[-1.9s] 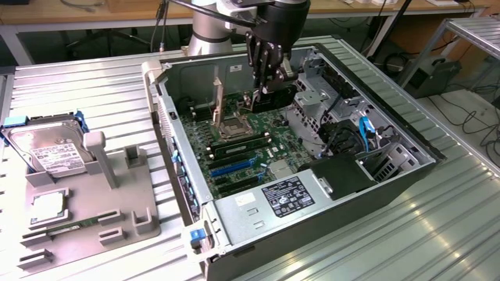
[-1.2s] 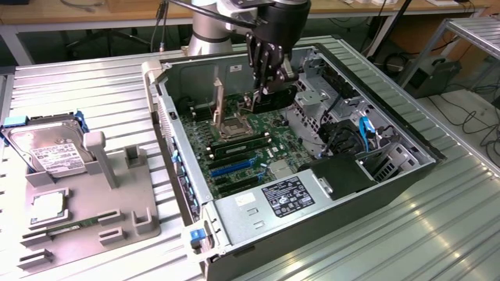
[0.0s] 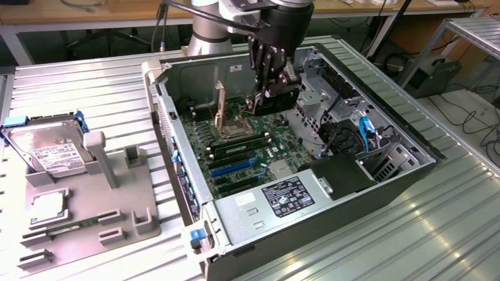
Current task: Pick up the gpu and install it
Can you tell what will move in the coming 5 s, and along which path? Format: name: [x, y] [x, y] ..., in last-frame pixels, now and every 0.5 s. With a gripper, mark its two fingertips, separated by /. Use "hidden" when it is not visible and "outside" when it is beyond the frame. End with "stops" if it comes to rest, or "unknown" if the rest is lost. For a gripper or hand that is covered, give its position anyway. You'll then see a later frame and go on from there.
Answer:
graphics card with black cooler: [258, 105] [258, 107] [259, 108] [260, 110] [261, 112] [261, 113] [262, 114] [263, 115] [263, 117] stops
gripper: [261, 96]/[265, 102] [261, 98]/[265, 104] [262, 99]/[266, 105] [263, 100]/[267, 106] [264, 101]/[268, 107] [265, 102]/[269, 109] [265, 103]/[269, 110] [266, 104]/[270, 111] stops

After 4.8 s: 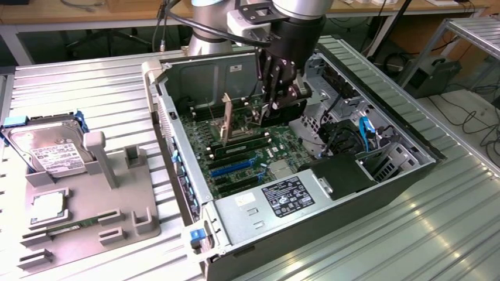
graphics card with black cooler: [264, 119] [264, 120] [265, 121] [265, 123] [266, 124] [266, 125] [266, 126] [266, 127] [266, 128] [265, 130] [263, 134]
gripper: [267, 107]/[272, 113] [268, 108]/[272, 114] [268, 109]/[272, 115] [268, 110]/[273, 116] [269, 111]/[273, 117] [269, 112]/[273, 118] [269, 113]/[273, 119] [269, 114]/[273, 120] [269, 115]/[273, 121] stops

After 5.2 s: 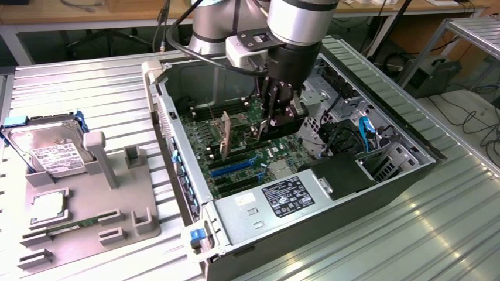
graphics card with black cooler: [262, 135] [260, 136] [257, 137] [254, 138] [252, 139] stops
gripper: [267, 121]/[271, 127] [257, 126]/[261, 133] [255, 128]/[259, 134] [255, 128]/[259, 135] stops

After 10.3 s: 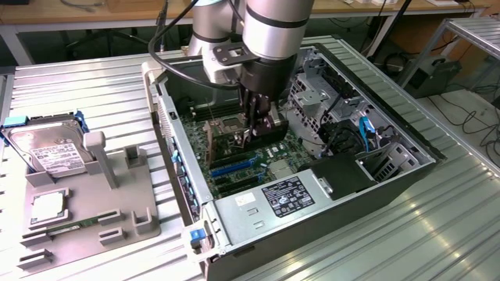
graphics card with black cooler: [246, 143] [245, 144] [244, 146] [243, 148] [241, 149] [239, 151] [237, 152] [234, 154] stops
gripper: [250, 131]/[253, 138] [250, 134]/[254, 140] [249, 136]/[252, 142] [246, 139]/[249, 145] [243, 142]/[246, 148] [239, 144]/[242, 150] [237, 146]/[240, 152] [236, 147]/[238, 154] stops

